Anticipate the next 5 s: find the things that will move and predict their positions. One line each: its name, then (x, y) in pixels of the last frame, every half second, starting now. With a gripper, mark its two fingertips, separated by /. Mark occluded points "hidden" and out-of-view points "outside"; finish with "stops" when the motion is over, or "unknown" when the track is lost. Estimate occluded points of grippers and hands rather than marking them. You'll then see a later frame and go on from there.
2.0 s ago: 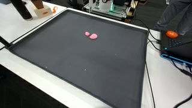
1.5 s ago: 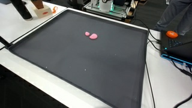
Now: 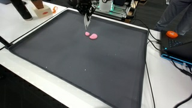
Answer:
white dough scraper: (87, 21) (87, 25) (87, 27) (87, 28) (86, 30) (85, 32) (84, 34) (84, 37) (84, 38) (83, 37) (84, 34)
small pink dough piece: (87, 34) (87, 34) (87, 34) (88, 34) (87, 35) (87, 36) (87, 37) (87, 38) (87, 39) (87, 38) (87, 36)
gripper: (87, 20)/(88, 20) (87, 25)/(88, 25) (87, 28)/(87, 28) (87, 28)/(88, 28) (87, 30)/(87, 30) (86, 32)/(86, 32) (86, 34)/(86, 34) (85, 36)/(86, 36) (85, 38)/(85, 38) (84, 36)/(85, 36) (85, 33)/(85, 33)

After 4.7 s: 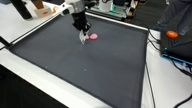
white dough scraper: (83, 36) (84, 33) (84, 29) (85, 27) (88, 23) (91, 21) (94, 20) (98, 23) (102, 29) (104, 33) (104, 34)
gripper: (84, 35)/(85, 35) (85, 31)/(85, 31) (85, 28)/(85, 28) (85, 25)/(86, 25) (88, 23)/(89, 23) (90, 19)/(90, 19) (94, 19)/(95, 19) (98, 22)/(98, 23) (101, 29)/(101, 29) (103, 32)/(104, 32) (102, 33)/(103, 33)

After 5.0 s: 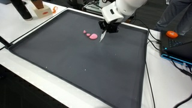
white dough scraper: (104, 34) (100, 34) (97, 35) (91, 33) (83, 30) (78, 27) (77, 26) (76, 25) (77, 24) stops
gripper: (102, 33)/(103, 33) (101, 33)/(102, 34) (98, 33)/(98, 33) (91, 32)/(92, 32) (84, 29)/(84, 29) (77, 27)/(77, 27) (75, 26)/(76, 26) (77, 25)/(77, 25) (78, 25)/(78, 25) stops

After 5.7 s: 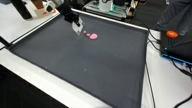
white dough scraper: (78, 26) (82, 26) (86, 25) (90, 23) (95, 19) (99, 17) (101, 16) (100, 18) (96, 23) (96, 28) (95, 29)
gripper: (79, 26)/(79, 26) (80, 26)/(80, 26) (85, 25)/(86, 25) (90, 22)/(90, 22) (94, 18)/(94, 18) (98, 16)/(98, 16) (99, 15)/(100, 15) (98, 16)/(98, 16) (95, 23)/(95, 23) (95, 27)/(95, 27) (94, 30)/(94, 30)

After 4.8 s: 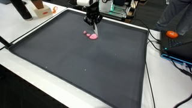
white dough scraper: (95, 29) (94, 30) (93, 32) (94, 34) (96, 36) (95, 36) (94, 35) (91, 31) (90, 29) (90, 26) (90, 24)
gripper: (94, 29)/(95, 29) (93, 30)/(94, 30) (92, 32)/(93, 32) (93, 34)/(93, 34) (94, 36)/(94, 36) (94, 36)/(94, 36) (92, 35)/(93, 35) (90, 32)/(90, 32) (87, 28)/(87, 28) (86, 26)/(87, 26) (89, 23)/(89, 23)

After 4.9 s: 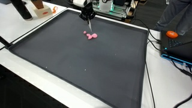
white dough scraper: (89, 24) (91, 21) (96, 18) (96, 18) (96, 18) (98, 17) (102, 20) (103, 26) (102, 31) (101, 32) (101, 33)
gripper: (88, 24)/(89, 24) (90, 20)/(90, 20) (95, 18)/(95, 18) (95, 18)/(96, 18) (95, 18)/(96, 18) (97, 16)/(97, 17) (101, 19)/(101, 19) (102, 25)/(103, 25) (101, 29)/(101, 30) (100, 30)/(101, 31) (100, 31)/(101, 32)

